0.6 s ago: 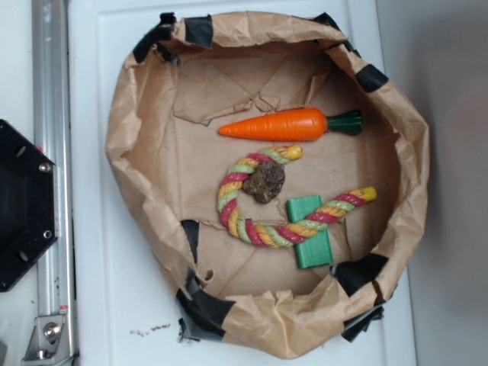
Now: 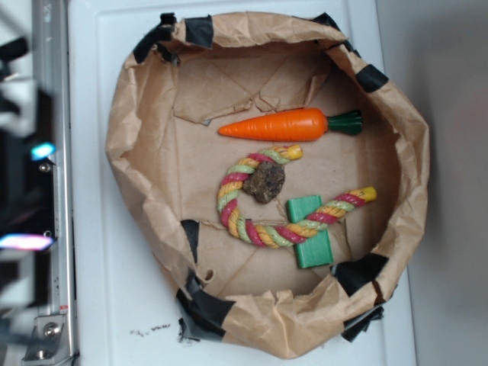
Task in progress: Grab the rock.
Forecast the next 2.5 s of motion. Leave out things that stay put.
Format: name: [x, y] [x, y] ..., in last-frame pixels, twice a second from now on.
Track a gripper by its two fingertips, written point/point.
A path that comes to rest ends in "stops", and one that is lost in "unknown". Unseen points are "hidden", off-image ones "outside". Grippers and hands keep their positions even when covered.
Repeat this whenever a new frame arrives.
orange toy carrot: [290, 124] [290, 124] [290, 124] [294, 115] [300, 101] [304, 103]
multicolored twisted rope: [281, 203] [281, 203] [281, 203] [284, 201] [291, 199] [285, 203]
green wooden block: [310, 231] [310, 231] [310, 231] [316, 231] [326, 232] [324, 232]
black robot gripper: outside outside [248, 128]/[248, 200] [268, 126]/[268, 198] [301, 122]/[301, 194] [294, 134]/[294, 186]

